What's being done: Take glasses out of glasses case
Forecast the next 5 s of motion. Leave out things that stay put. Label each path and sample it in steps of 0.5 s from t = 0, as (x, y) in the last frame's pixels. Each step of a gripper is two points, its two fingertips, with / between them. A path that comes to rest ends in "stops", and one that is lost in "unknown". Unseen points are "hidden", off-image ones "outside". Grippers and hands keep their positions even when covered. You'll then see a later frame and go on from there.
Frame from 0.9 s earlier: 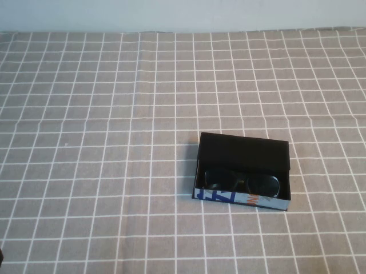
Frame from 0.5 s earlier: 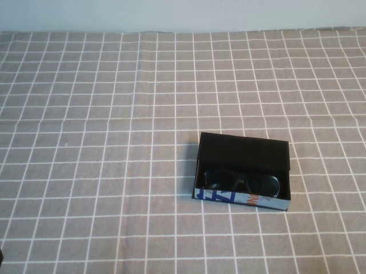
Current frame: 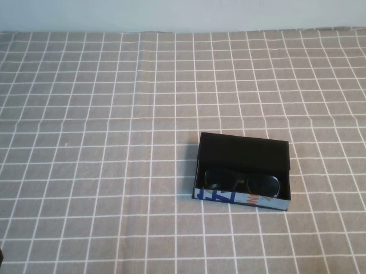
black-framed glasses: (242, 183) (242, 183) (242, 183) (242, 183) (242, 183) (242, 184) (243, 187) (245, 184) (248, 170) (271, 129) (321, 163)
black robot gripper: outside outside outside outside outside (322, 158)/(307, 146) (274, 182)/(267, 170) (246, 190)/(242, 179) (246, 174)/(242, 166) (267, 129)/(262, 120) (319, 160)/(316, 151)

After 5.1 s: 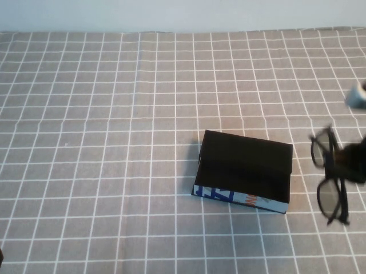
black-framed glasses: (331, 176) (330, 196) (327, 202) stops
black robot gripper: (329, 172)/(328, 163) (321, 188)/(320, 179) outside outside outside outside outside outside outside outside outside

